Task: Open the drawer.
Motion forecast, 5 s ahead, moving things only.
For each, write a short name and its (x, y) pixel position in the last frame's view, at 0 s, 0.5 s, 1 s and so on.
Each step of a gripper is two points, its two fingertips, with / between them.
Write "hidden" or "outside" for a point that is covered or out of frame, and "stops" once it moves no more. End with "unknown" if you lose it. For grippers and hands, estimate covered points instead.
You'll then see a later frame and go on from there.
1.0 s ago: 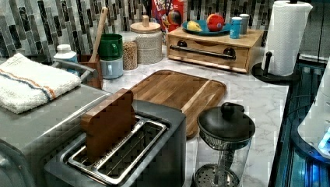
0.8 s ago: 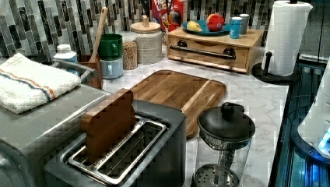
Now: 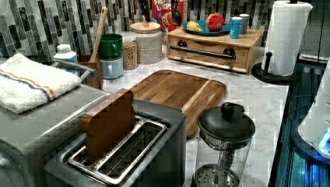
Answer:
black robot gripper: (148, 22)/(173, 18) (159, 26)/(179, 22) (176, 29)/(189, 21) (186, 36)/(197, 27) (188, 43)/(197, 34) (192, 49)/(200, 40) (198, 56)/(205, 47) (196, 62)/(205, 52) (195, 67)/(205, 58) stops

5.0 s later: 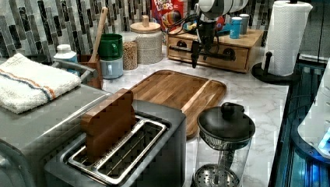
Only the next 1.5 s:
wooden drawer with black handle: (213, 49) (207, 54) (200, 59) (195, 63)
black robot gripper: (194, 68)/(205, 59) (182, 73)/(194, 63) (170, 78)/(183, 67) (160, 82)/(174, 70)

